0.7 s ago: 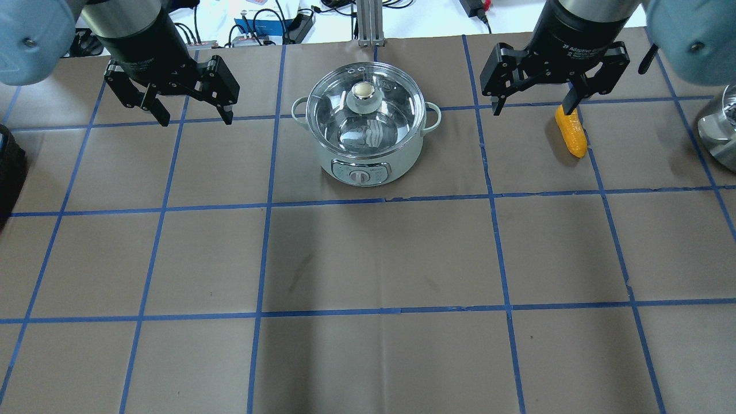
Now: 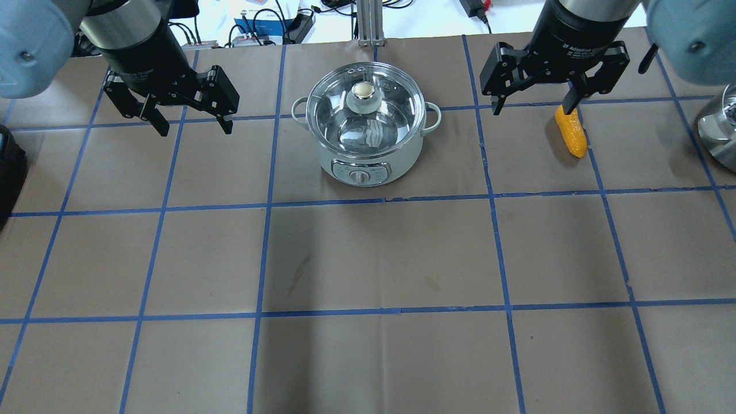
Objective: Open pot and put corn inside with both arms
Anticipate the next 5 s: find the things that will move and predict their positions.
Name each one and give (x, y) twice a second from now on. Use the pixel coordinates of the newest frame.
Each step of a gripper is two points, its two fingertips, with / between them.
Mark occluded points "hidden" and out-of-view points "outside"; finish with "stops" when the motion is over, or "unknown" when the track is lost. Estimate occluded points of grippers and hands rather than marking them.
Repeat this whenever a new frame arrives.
glass pot lid: (365, 108) (365, 108) (365, 108) (365, 108) (365, 108) (365, 108) (365, 105) (361, 97) (276, 81) (217, 109) (218, 134)
robot's left gripper: (170, 132)/(228, 129) (195, 88)/(251, 84) (286, 78)/(334, 69) (336, 98)/(379, 87) (345, 103)/(388, 92) (346, 100)/(388, 89) (349, 99)/(386, 90) (350, 85)/(373, 79) (266, 65)/(290, 61) (200, 99)/(221, 98) (205, 125)/(225, 125)
robot's right gripper: (498, 109)/(562, 109) (498, 108)/(563, 108) (498, 108)/(563, 108) (498, 108)/(562, 108) (498, 108)/(562, 108) (497, 108)/(562, 109) (497, 108)/(561, 108) (497, 108)/(561, 109) (527, 93)/(591, 93) (576, 96)/(626, 95) (562, 113)/(602, 110)

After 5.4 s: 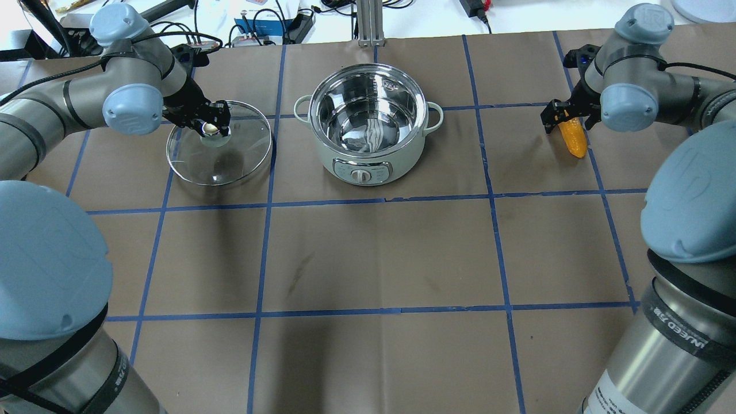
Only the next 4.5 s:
yellow corn cob: (570, 130) (570, 129) (552, 104) (490, 84) (380, 99) (365, 118) stops
robot's left gripper: (206, 133)/(226, 132) (191, 128)/(228, 127) (177, 115)/(221, 115) (184, 123)/(235, 127) (174, 127)/(228, 134) (165, 129)/(220, 134) stops
robot's right gripper: (551, 127)/(588, 124) (556, 131)/(578, 129) (560, 108)/(577, 107) (473, 70)/(492, 70) (371, 95)/(388, 96) (359, 117)/(375, 117) (353, 110)/(389, 109) (389, 76)/(442, 75) (489, 113)/(556, 113) (498, 132)/(565, 129)

